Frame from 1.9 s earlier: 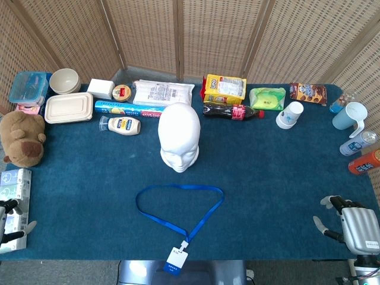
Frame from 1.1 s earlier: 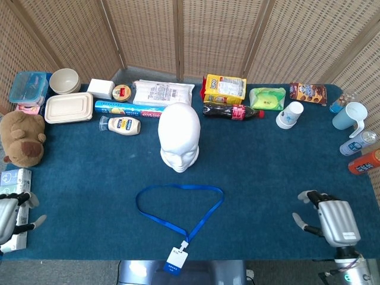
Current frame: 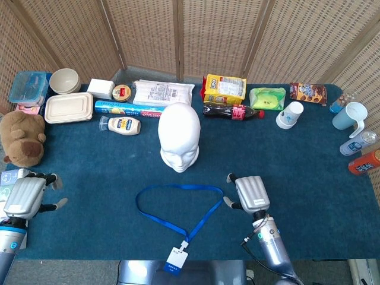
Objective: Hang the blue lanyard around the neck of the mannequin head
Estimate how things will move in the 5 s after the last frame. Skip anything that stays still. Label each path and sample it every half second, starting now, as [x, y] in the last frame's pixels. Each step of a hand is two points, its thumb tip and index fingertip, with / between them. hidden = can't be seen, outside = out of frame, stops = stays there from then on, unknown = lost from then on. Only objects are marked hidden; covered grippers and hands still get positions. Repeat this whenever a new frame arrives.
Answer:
right hand: [224, 198]/[228, 181] [223, 193]/[227, 181] [223, 195]/[227, 184] [220, 196]/[224, 185] [216, 197]/[221, 186] [214, 197]/[218, 187] [213, 197]/[217, 187] [216, 194]/[220, 187] [216, 194]/[219, 188] [219, 194]/[220, 189] [220, 194]/[219, 189]

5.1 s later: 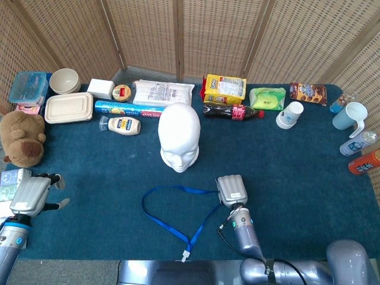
blue lanyard with badge: [182, 218] [182, 218] [182, 218] [183, 218] [184, 218] [185, 219] [187, 219] [188, 219] [187, 217] [182, 216] [173, 203]
left hand: [69, 199]/[64, 188] [94, 189]/[91, 176] [118, 188]/[115, 180] [137, 196]/[134, 186] [145, 196]/[141, 188] [150, 196]/[146, 189] [151, 194]/[148, 189] [152, 193]/[149, 190] [150, 190]/[147, 188] [145, 186]/[142, 185] [132, 170]/[129, 168]
right hand: [220, 194]/[218, 189] [218, 193]/[218, 189] [220, 192]/[219, 189] [220, 192]/[220, 189] [222, 193]/[222, 189] [223, 193]/[223, 189] [226, 193]/[226, 189] [226, 193]/[226, 190] [222, 194]/[222, 191] [213, 198]/[213, 195] [207, 188]/[207, 184]

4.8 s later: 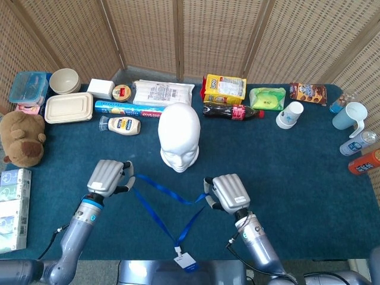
blue lanyard with badge: [174, 215] [173, 184] [174, 166] [175, 151] [176, 141] [179, 136] [182, 133] [182, 131] [195, 151] stops
left hand: [134, 178]/[131, 175] [128, 160]/[125, 157] [131, 142]/[128, 140] [135, 124]/[131, 123] [133, 113]/[128, 113] [136, 108]/[130, 109] [143, 107]/[138, 108] [146, 109]/[141, 109] [147, 124]/[139, 88] [124, 133]/[114, 95] [95, 160]/[87, 124]
right hand: [207, 197]/[206, 192] [209, 176]/[208, 172] [210, 153]/[210, 148] [210, 131]/[210, 126] [213, 115]/[214, 111] [221, 104]/[222, 100] [223, 99]/[224, 95] [221, 97]/[222, 94] [211, 100]/[214, 81] [225, 109]/[229, 86] [253, 144]/[257, 119]

